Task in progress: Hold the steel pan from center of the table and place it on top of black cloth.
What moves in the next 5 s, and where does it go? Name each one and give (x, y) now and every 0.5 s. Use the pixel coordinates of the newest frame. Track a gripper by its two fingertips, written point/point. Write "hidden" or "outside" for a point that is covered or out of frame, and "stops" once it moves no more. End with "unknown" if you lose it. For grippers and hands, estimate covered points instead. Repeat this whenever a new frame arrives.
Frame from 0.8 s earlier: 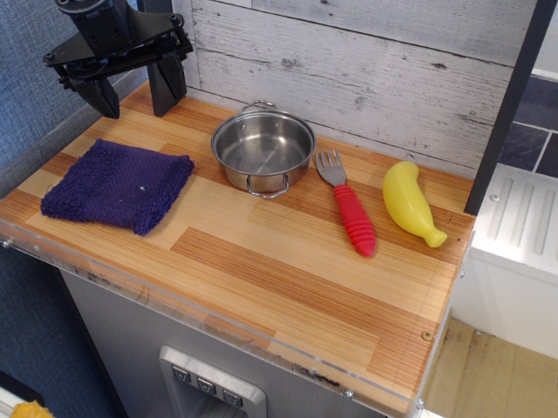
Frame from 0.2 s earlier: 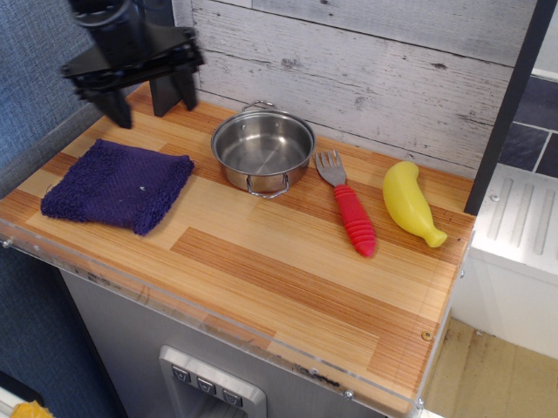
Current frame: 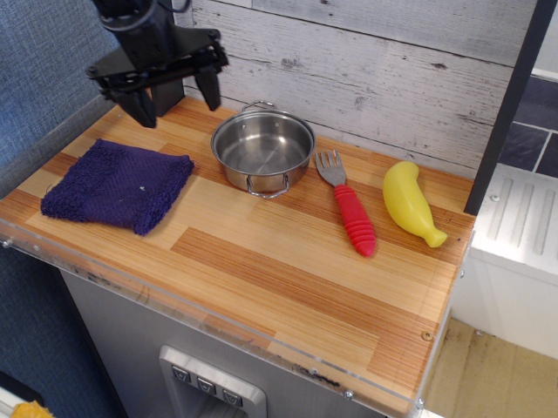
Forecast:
small steel pan: (263, 150) (263, 150) (263, 150) (269, 151) (274, 153) (278, 154) (277, 145) (253, 115) (183, 118) (132, 130) (127, 140)
black robot gripper: (152, 127)/(214, 110) (171, 143)/(230, 126) (187, 160)/(242, 141) (200, 164)/(241, 150) (213, 168)/(241, 159) (225, 170)/(240, 166) (223, 151)/(239, 147) (196, 118)/(211, 113) (122, 125)/(136, 120) (67, 141)/(85, 136) (60, 159)/(89, 152)

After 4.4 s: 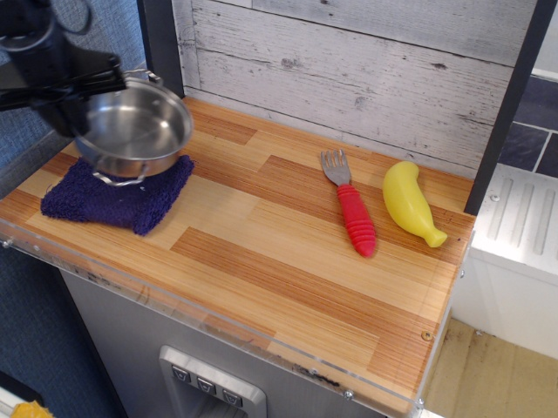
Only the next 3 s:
small steel pan: (133, 128) (128, 138) (123, 148) (117, 157) stops
black robot gripper: (68, 138)/(84, 133) (62, 156)/(88, 149) (55, 174)/(92, 164) (49, 191)/(96, 180) (51, 186)/(111, 174) (57, 142)/(123, 127) (61, 102)/(128, 84)

